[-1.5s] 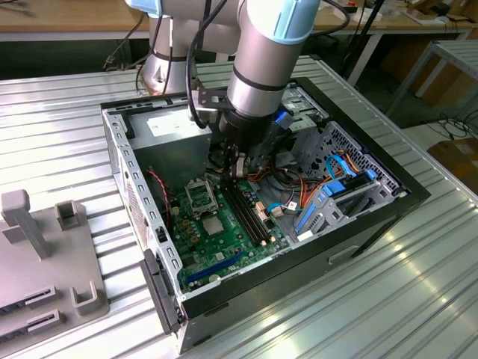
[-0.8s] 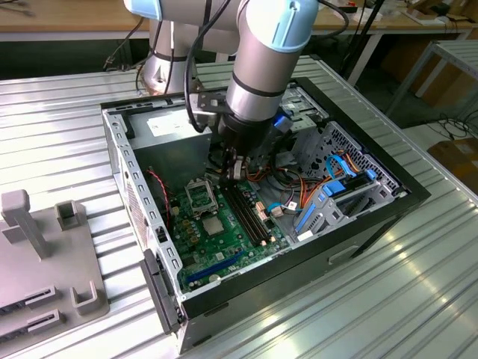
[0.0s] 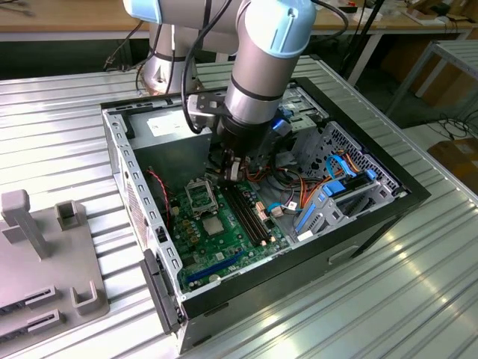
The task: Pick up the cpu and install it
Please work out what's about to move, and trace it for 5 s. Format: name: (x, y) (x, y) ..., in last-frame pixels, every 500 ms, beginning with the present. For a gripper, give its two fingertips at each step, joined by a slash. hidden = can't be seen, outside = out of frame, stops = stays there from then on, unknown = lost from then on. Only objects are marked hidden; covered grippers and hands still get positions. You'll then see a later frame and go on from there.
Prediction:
gripper: (224, 184)/(224, 185) (222, 184)/(222, 184) (220, 182)/(220, 182) (219, 180)/(219, 180) (218, 180)/(218, 180) stops

